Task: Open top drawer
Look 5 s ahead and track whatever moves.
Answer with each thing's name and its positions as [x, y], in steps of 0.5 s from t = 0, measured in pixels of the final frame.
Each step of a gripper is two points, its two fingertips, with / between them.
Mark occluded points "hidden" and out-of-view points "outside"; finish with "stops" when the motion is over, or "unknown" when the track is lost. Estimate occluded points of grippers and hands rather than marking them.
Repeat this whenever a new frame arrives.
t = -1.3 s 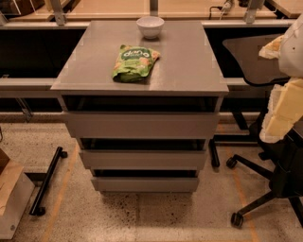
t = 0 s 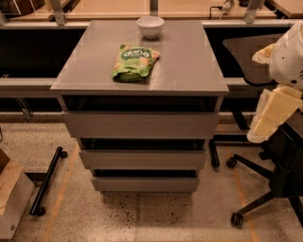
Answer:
robot gripper: [255, 138]/[253, 58] [243, 147]/[241, 71] [225, 154]/[223, 87] [210, 158]/[208, 100] [205, 158]/[205, 102] [201, 155]/[203, 102] [197, 148]/[201, 100] [194, 143]/[199, 101] [190, 144]/[196, 104] [185, 145]/[192, 110] [183, 140]/[189, 115]

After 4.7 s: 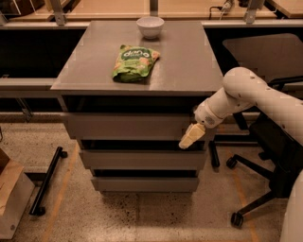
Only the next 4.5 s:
grey cabinet drawer: [143, 102] [141, 105] [141, 112] [141, 113] [141, 113] [140, 127] [140, 137] [140, 138] [140, 138] [139, 145]
robot gripper: [183, 146]/[191, 112] [183, 137]/[188, 117] [184, 138]/[183, 129] [182, 143]/[184, 128] [178, 156]/[188, 123] [182, 165]/[192, 134] [184, 169]/[194, 138] [184, 174]/[193, 144] [187, 185]/[197, 156] [188, 190]/[198, 160]

